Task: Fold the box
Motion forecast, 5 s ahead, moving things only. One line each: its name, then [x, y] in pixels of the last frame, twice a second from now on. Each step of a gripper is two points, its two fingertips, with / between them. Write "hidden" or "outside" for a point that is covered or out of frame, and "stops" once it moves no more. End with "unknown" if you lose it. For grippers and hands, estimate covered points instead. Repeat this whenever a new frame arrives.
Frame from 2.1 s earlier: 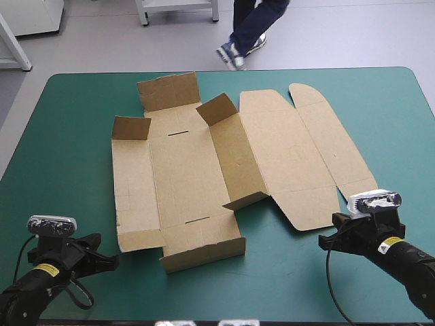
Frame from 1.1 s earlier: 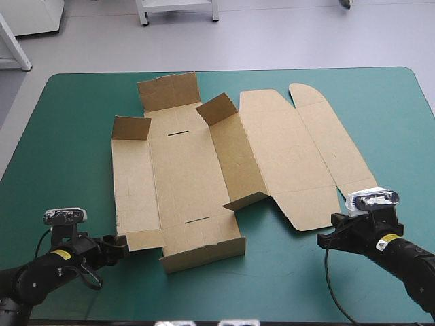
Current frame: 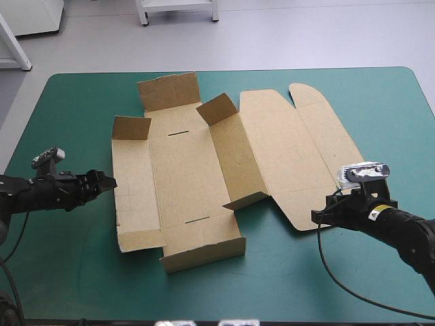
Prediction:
brown cardboard box: [235, 167] [235, 167] [235, 167] [232, 175] [228, 188] [225, 202] [226, 209] [230, 211] [234, 216] [234, 221] [237, 223]
left gripper: [116, 182]/[106, 192] [127, 187]/[117, 197] [138, 192]/[129, 202] [144, 186]/[137, 193] [146, 174]/[142, 176] [149, 161]/[148, 158] [161, 148]/[161, 144] [179, 138]/[178, 133] [189, 138]/[188, 133] [181, 147]/[179, 142] [181, 148]/[178, 143]
right gripper: [326, 199]/[329, 197] [326, 199]/[329, 197] [326, 199]/[329, 197] [327, 199]/[329, 197] [327, 199]/[330, 197] [327, 199]/[330, 197] [327, 200]/[330, 198] [326, 197]/[329, 195] [318, 172]/[321, 170] [302, 139]/[304, 136] [290, 101]/[293, 99]

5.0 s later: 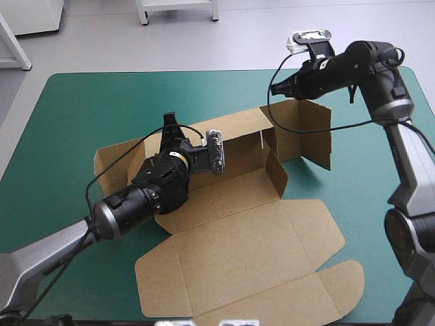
brown cardboard box: [237, 223] [237, 223] [235, 223] [233, 225] [231, 226] [232, 227] [232, 227] [233, 222] [235, 217] [237, 211] [236, 207]
right gripper: [290, 101]/[293, 99] [282, 107]/[285, 106] [280, 114]/[283, 112] [279, 125]/[282, 124] [277, 139]/[281, 135] [273, 155]/[281, 137] [270, 149]/[281, 138] [263, 146]/[276, 136] [255, 142]/[270, 133] [247, 139]/[264, 130] [254, 128]/[262, 125]

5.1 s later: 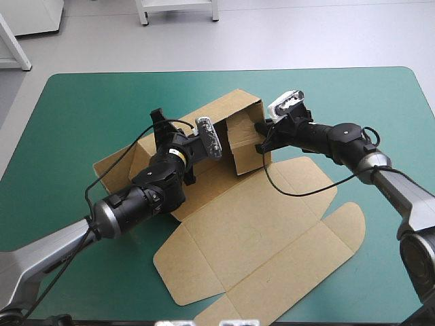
right gripper: [255, 126]/[262, 124] [253, 127]/[261, 124] [250, 133]/[263, 127] [247, 139]/[263, 130] [245, 136]/[262, 128] [243, 132]/[260, 125] [252, 128]/[261, 124] [249, 146]/[264, 138] [249, 146]/[262, 140] [254, 137]/[259, 135] [254, 137]/[260, 135]

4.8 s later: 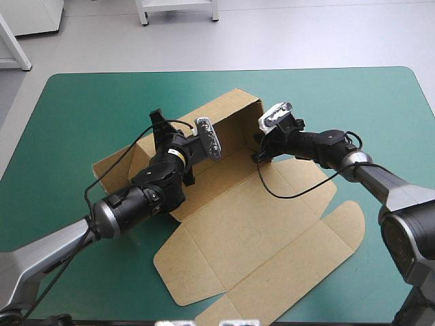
brown cardboard box: [236, 206] [236, 208] [237, 208] [239, 206] [242, 215] [244, 226] [246, 230] [247, 230] [247, 230] [247, 230] [253, 223]
left gripper: [177, 143]/[175, 139] [185, 152]/[179, 133] [193, 162]/[182, 134] [200, 172]/[188, 145] [182, 157]/[167, 136] [138, 133]/[128, 120] [111, 120]/[106, 113] [108, 118]/[105, 116] [109, 119]/[106, 117] stops
right gripper: [254, 137]/[260, 135] [255, 137]/[260, 135] [256, 138]/[261, 136] [261, 137]/[266, 135] [276, 151]/[281, 149] [285, 167]/[291, 165] [283, 170]/[291, 168] [274, 164]/[287, 160] [274, 150]/[289, 145] [268, 160]/[280, 155] [275, 153]/[282, 151]

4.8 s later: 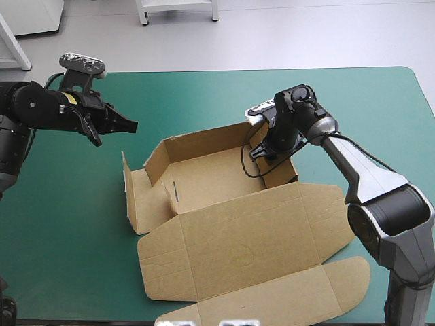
brown cardboard box: [247, 230] [263, 209] [279, 189] [279, 166] [259, 144] [268, 150] [276, 159] [277, 161] [278, 162] [276, 166] [272, 169]
left gripper: [110, 122]/[107, 120] [108, 120]/[106, 119] [107, 117]/[104, 119] [116, 119]/[114, 121] [147, 123]/[146, 125] [175, 115]/[174, 117] [182, 109]/[182, 112] [189, 106]/[188, 110] [193, 101]/[192, 107] [207, 106]/[200, 113] [213, 115]/[202, 123]
right gripper: [266, 160]/[274, 158] [292, 140]/[299, 137] [317, 119]/[323, 117] [331, 96]/[336, 94] [324, 75]/[330, 74] [322, 85]/[328, 84] [322, 92]/[328, 90] [322, 95]/[328, 93] [322, 96]/[328, 94] [317, 98]/[322, 97] [312, 100]/[318, 99]

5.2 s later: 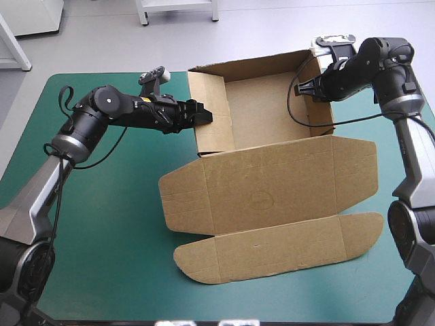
brown cardboard box: [270, 169] [268, 166] [254, 179] [233, 190] [225, 210] [223, 217] stops
left gripper: [212, 118]/[200, 126] [199, 119]/[191, 122] [189, 129]/[182, 130] [174, 136]/[169, 136] [169, 151]/[165, 151] [170, 158]/[166, 158] [171, 158]/[167, 158] [178, 159]/[164, 158] [182, 152]/[160, 149] [167, 159]/[149, 154] [153, 207]/[127, 196]
right gripper: [311, 101]/[317, 99] [309, 101]/[315, 99] [296, 111]/[301, 109] [280, 123]/[285, 122] [273, 140]/[279, 139] [273, 148]/[278, 147] [273, 150]/[278, 149] [266, 150]/[282, 147] [263, 136]/[290, 131] [271, 119]/[298, 114] [279, 111]/[305, 107]

